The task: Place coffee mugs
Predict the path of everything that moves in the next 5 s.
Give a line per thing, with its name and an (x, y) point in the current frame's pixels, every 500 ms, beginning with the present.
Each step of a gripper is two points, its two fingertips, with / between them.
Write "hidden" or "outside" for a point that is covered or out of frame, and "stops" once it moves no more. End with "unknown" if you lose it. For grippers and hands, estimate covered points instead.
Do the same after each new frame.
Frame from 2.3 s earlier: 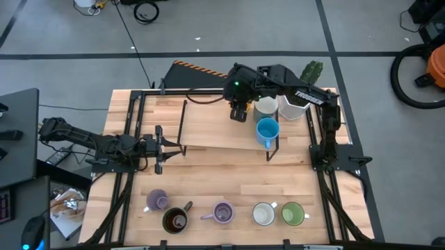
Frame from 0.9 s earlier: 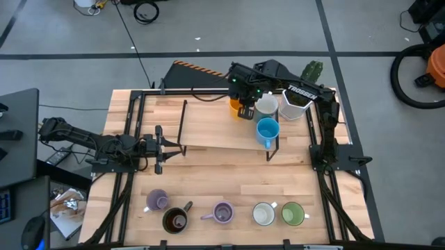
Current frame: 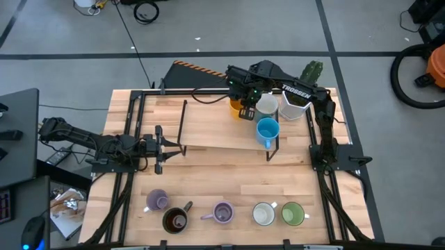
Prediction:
robot's right gripper: (246, 105)/(246, 105) (246, 105)/(246, 105) (246, 105)/(246, 105) (246, 106)/(246, 106) (246, 107)/(246, 107) (240, 103)/(240, 103) (221, 88)/(221, 87) (219, 99)/(219, 99) (226, 101)/(226, 100) (222, 99)/(223, 99) (213, 112)/(213, 112)

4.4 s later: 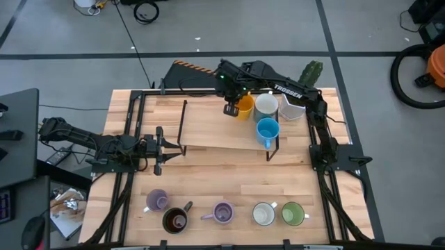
robot's left gripper: (182, 148)/(182, 153) (182, 147)/(182, 153) (182, 145)/(182, 151) (182, 145)/(182, 151) (181, 155)/(180, 160) (181, 159)/(180, 164) (184, 188)/(184, 193) (158, 207)/(159, 212) (138, 207)/(141, 211) (140, 207)/(147, 216) (146, 207)/(151, 213)
robot's right gripper: (226, 101)/(226, 100) (213, 110)/(213, 110) (214, 120)/(214, 120) (218, 129)/(218, 129) (228, 146)/(228, 146) (237, 157)/(237, 157) (237, 171)/(237, 169) (234, 170)/(234, 169) (232, 168)/(232, 166) stops

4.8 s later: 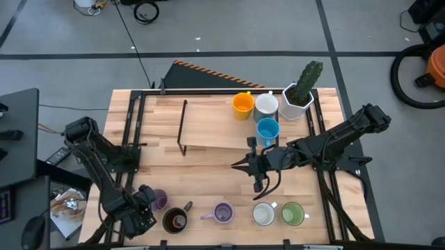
purple mug with white handle: (157, 201) (155, 195) (154, 189) (175, 166) (194, 141) (212, 131) (226, 131) (232, 128) (236, 128) stops
robot's left gripper: (142, 206)/(148, 215) (149, 207)/(151, 210) (146, 198)/(148, 200) (164, 174)/(165, 176) (182, 142)/(183, 145) (202, 133)/(203, 135) (214, 133)/(215, 135) (220, 130)/(221, 132) (223, 129)/(224, 133) (226, 135)/(226, 142) (233, 143)/(232, 150)
robot's right gripper: (232, 167)/(231, 166) (231, 167)/(231, 166) (231, 167)/(231, 166) (231, 167)/(231, 165) (233, 159)/(233, 158) (243, 138)/(244, 137) (255, 141)/(255, 139) (258, 144)/(258, 143) (258, 144)/(258, 143) (259, 146)/(259, 144) (263, 147)/(263, 146)

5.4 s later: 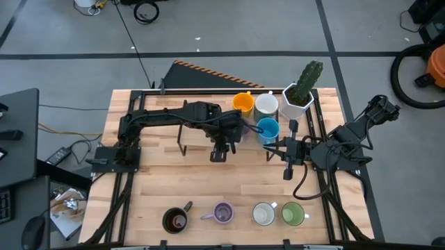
robot's left gripper: (229, 143)/(228, 150) (224, 140)/(224, 147) (219, 140)/(218, 146) (224, 132)/(225, 140) (228, 134)/(228, 143) (232, 132)/(233, 141) (236, 133)/(237, 141) (233, 134)/(235, 142) (237, 145)/(237, 155) (242, 144)/(243, 155) (240, 145)/(241, 155)
robot's right gripper: (264, 147)/(264, 146) (265, 152)/(266, 150) (266, 152)/(266, 151) (267, 156)/(267, 154) (266, 155)/(266, 154) (265, 155)/(265, 153) (265, 155)/(265, 154) (264, 153)/(264, 151) stops

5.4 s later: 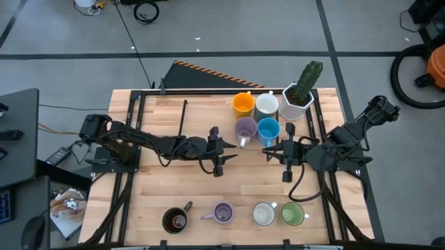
robot's left gripper: (237, 147)/(238, 154) (238, 146)/(238, 146) (240, 148)/(240, 148) (243, 147)/(243, 148) (240, 145)/(240, 145) (232, 137)/(232, 138) (222, 134)/(222, 134) (221, 136)/(221, 136) (220, 137)/(220, 138) (208, 159)/(208, 159) (196, 168)/(196, 169)
robot's right gripper: (262, 152)/(262, 151) (262, 152)/(262, 151) (262, 152)/(262, 150) (262, 152)/(262, 150) (259, 152)/(259, 151) (251, 151)/(252, 149) (249, 145)/(249, 144) (247, 139)/(247, 138) (250, 142)/(250, 141) (261, 149)/(262, 147) (265, 151)/(265, 149)

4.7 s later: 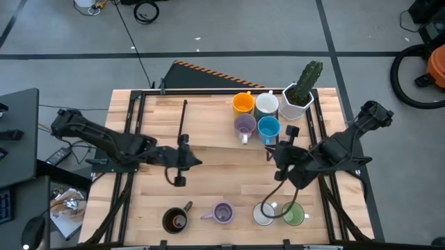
robot's left gripper: (202, 163)/(202, 163) (186, 190)/(186, 190) (173, 208)/(173, 208) (179, 216)/(179, 218) (174, 224)/(174, 227) (180, 230)/(178, 238) (170, 232)/(167, 239) (168, 229)/(165, 236) (169, 226)/(165, 237) (172, 226)/(169, 234) (175, 225)/(174, 227)
robot's right gripper: (266, 147)/(266, 146) (265, 163)/(264, 161) (261, 164)/(261, 163) (259, 163)/(258, 161) (258, 162)/(258, 161) (257, 158)/(257, 157) stops

